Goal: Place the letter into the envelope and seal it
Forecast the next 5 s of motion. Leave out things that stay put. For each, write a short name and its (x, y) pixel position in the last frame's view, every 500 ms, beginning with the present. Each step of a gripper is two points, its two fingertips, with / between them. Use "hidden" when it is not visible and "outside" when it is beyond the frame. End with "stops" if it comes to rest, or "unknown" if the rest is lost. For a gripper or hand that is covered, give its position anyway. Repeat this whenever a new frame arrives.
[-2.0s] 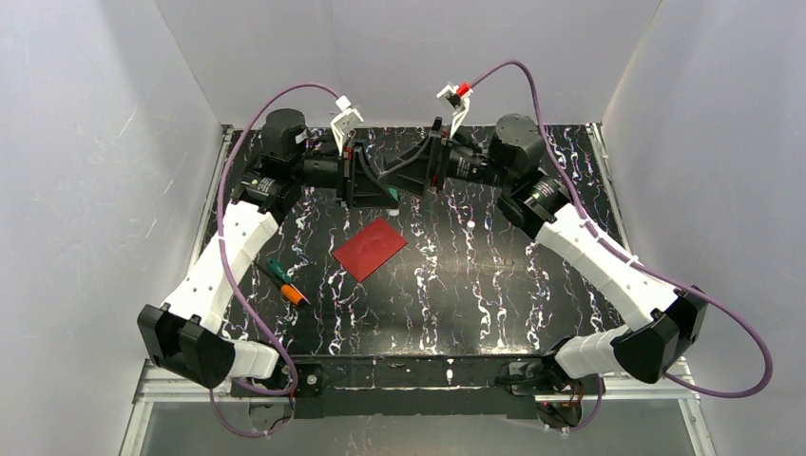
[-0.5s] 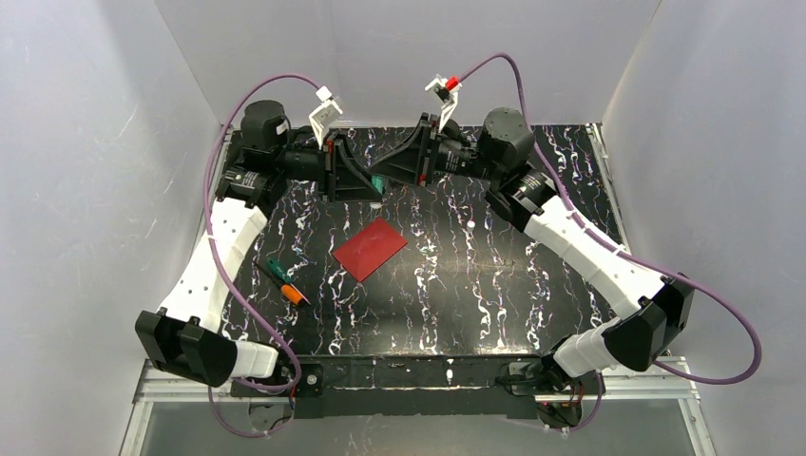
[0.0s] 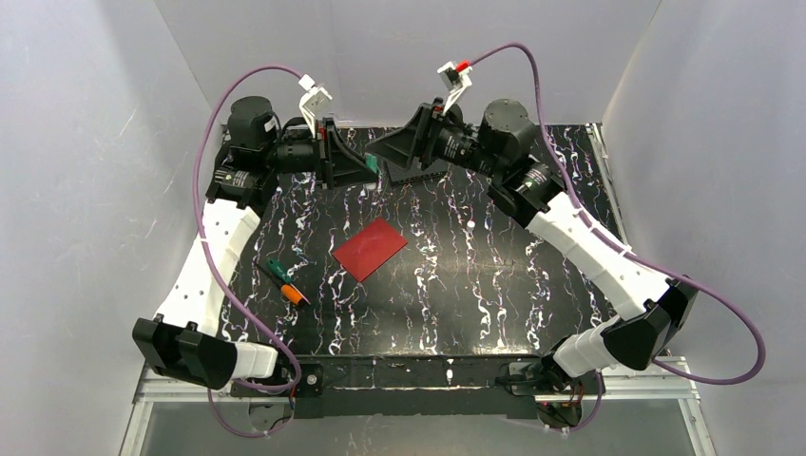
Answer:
green and white glue stick: (371, 171) (368, 170) (366, 173) (365, 175) (369, 181) (370, 186) (370, 179) (368, 187) (371, 185) hidden hidden
robot's left gripper: (378, 173)/(379, 176) (370, 171)/(372, 173) (370, 176)/(372, 178) (370, 177)/(372, 179) (375, 184)/(376, 186) (377, 188)/(376, 191) (376, 180)/(377, 182) (374, 173)/(379, 175) (376, 173)/(377, 173) (357, 157)/(359, 154) (354, 156)/(354, 152)
robot's right gripper: (367, 145)/(382, 139) (356, 148)/(375, 151) (357, 138)/(367, 139) (357, 151)/(364, 152) (358, 159)/(362, 156) (356, 164)/(358, 156) (364, 153)/(368, 150) (362, 160)/(363, 159) (362, 152)/(378, 149) (360, 164)/(381, 152) (352, 159)/(372, 150)

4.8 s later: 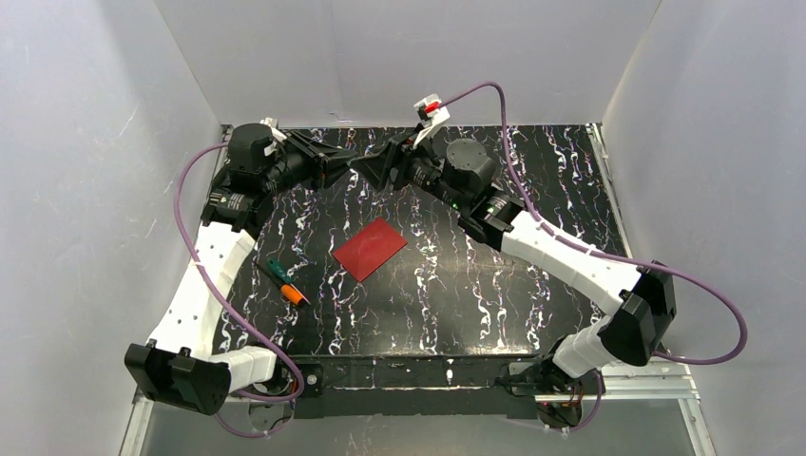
green and white glue stick: hidden hidden (356, 164) hidden hidden (356, 152) (363, 159) (369, 165) (374, 169) stops
robot's left gripper: (354, 157)/(354, 153) (355, 160)/(355, 156) (354, 159)/(354, 154) (352, 160)/(352, 156) (351, 156)/(351, 152) (346, 158)/(357, 140) (359, 165)/(362, 167) (374, 170)/(373, 169) stops
robot's right gripper: (353, 160)/(374, 150) (348, 164)/(366, 156) (352, 171)/(360, 167) (344, 164)/(358, 158) (345, 164)/(352, 161) (353, 157)/(359, 154) (371, 158)/(372, 155) (371, 174)/(370, 170) (371, 176)/(371, 172) (374, 174)/(375, 170) (380, 169)/(381, 166)

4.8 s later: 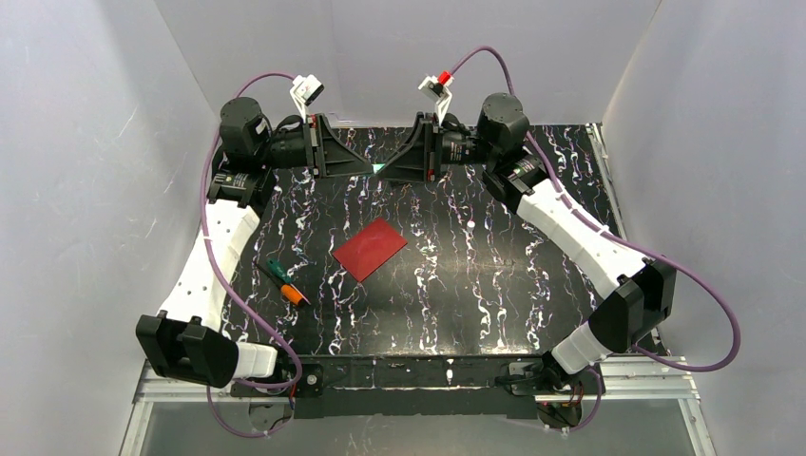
green and white glue stick: (377, 168) (377, 166) (377, 166) (376, 165) (375, 164) (368, 163) (359, 170) (353, 183) (353, 184) (354, 185) (358, 174)
robot's left gripper: (372, 168)/(372, 168) (372, 171)/(371, 170) (374, 169)/(373, 167) (373, 168)/(373, 167) (373, 169)/(373, 167) (371, 163)/(372, 162) (351, 174)/(353, 172) (347, 187)/(350, 185) (348, 188)/(350, 186) (348, 189)/(351, 187) (351, 178)/(353, 176)
robot's right gripper: (378, 172)/(378, 168) (381, 167)/(382, 164) (379, 171)/(380, 168) (378, 171)/(378, 167) (377, 168)/(378, 164) (375, 164)/(380, 154) (423, 158)/(451, 164) (450, 220)/(478, 220) (463, 229)/(477, 230) (466, 225)/(474, 226) (431, 187)/(437, 189)

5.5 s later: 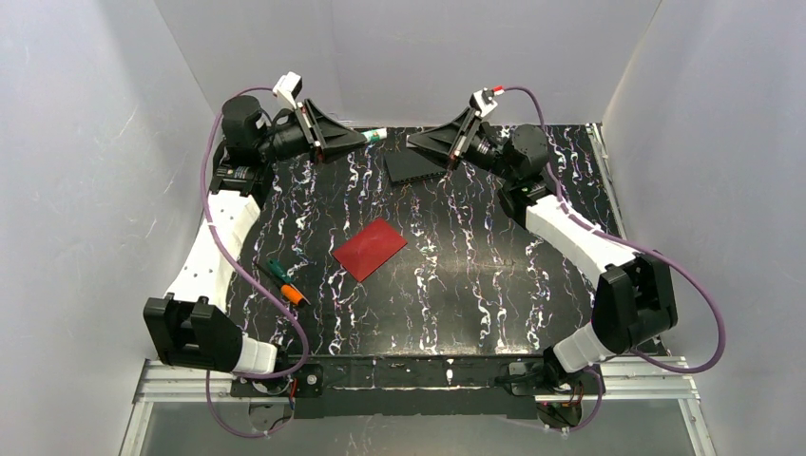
green and white glue stick: (371, 136) (387, 132) (389, 131) (392, 131) (394, 130) (394, 130) (391, 135) (389, 145) (391, 139) (395, 134) (400, 143)
robot's left gripper: (365, 141)/(365, 138) (378, 138)/(378, 135) (385, 139)/(385, 136) (385, 138)/(385, 135) (385, 135)/(385, 132) (386, 136)/(386, 133) (384, 143)/(384, 141) (385, 152)/(385, 150) (394, 137)/(395, 137) (398, 125)/(399, 124) (397, 123)/(397, 121)

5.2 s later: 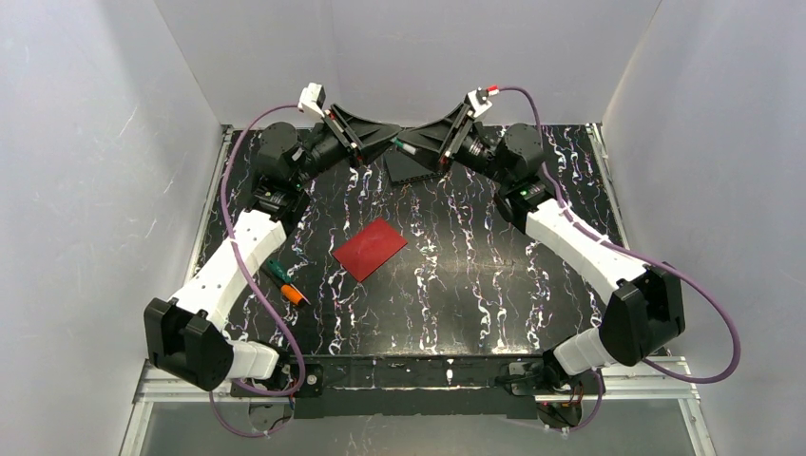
green and white glue stick: (402, 146) (398, 147) (394, 148) (393, 149) (393, 149) (384, 148) (375, 135) (378, 136) (399, 166) (414, 199) (412, 211)
small white glue cap: hidden hidden (402, 154) (402, 154) (401, 154) (393, 152) (384, 137) (387, 137) (408, 167) (423, 201) (421, 214)
robot's left gripper: (401, 133)/(401, 129) (392, 137)/(391, 133) (391, 139)/(391, 135) (391, 139)/(390, 135) (391, 139)/(391, 135) (384, 143)/(383, 139) (373, 127)/(372, 122) (373, 123)/(372, 119) (389, 157)/(389, 153) (407, 186)/(408, 182) (410, 219)/(412, 215)
robot's right gripper: (400, 133)/(399, 145) (401, 138)/(404, 157) (404, 146)/(405, 154) (401, 144)/(402, 152) (401, 145)/(401, 150) (391, 143)/(391, 148) (379, 126)/(379, 131) (377, 122)/(379, 127) (447, 127)/(458, 145) (457, 172)/(478, 192) (467, 188)/(491, 206)

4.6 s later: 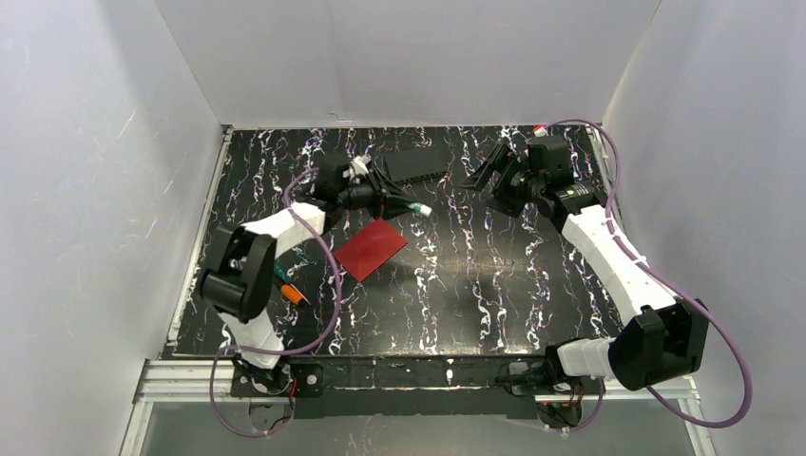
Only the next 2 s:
green and white glue stick: (418, 208) (410, 213) (402, 209) (405, 189) (405, 186)
small white glue cap: (427, 210) (419, 215) (412, 211) (417, 190) (417, 185)
robot's left gripper: (416, 204)/(417, 200) (408, 213)/(409, 208) (401, 212)/(403, 204) (396, 212)/(404, 192) (343, 186)/(369, 162)
robot's right gripper: (463, 183)/(486, 202) (467, 191)/(491, 210) (485, 187)/(509, 206) (484, 188)/(508, 206) (502, 177)/(530, 196)

